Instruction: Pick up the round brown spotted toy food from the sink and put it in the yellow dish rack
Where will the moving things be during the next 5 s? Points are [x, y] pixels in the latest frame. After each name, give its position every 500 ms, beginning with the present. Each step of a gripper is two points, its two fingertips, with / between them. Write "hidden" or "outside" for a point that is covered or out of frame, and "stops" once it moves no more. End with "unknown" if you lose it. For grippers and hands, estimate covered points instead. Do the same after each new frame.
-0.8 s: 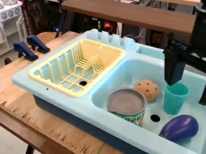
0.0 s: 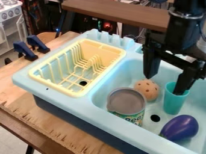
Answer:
brown spotted toy potato: [147, 90] [147, 90] [147, 90] [147, 90] [147, 90] [148, 90] [148, 90] [154, 79] [142, 63] [119, 66] [97, 69]
black robot gripper: [148, 78]/[178, 94] [131, 65]/[158, 78] [131, 67]/[154, 78] [133, 72]/[155, 83] [133, 78]/[154, 89] [134, 83]/[152, 93] [136, 88]/[150, 97] [139, 78]/[154, 87] [126, 62]/[143, 71] [104, 66]/[120, 74] [82, 70]/[97, 76]

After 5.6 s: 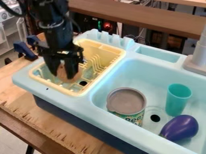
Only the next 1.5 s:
brown spotted toy potato: [69, 72] [72, 79] [73, 81] [73, 81]
black robot gripper: [55, 75]/[70, 78] [55, 79]/[75, 83] [68, 61]/[89, 68] [75, 43]/[99, 50]

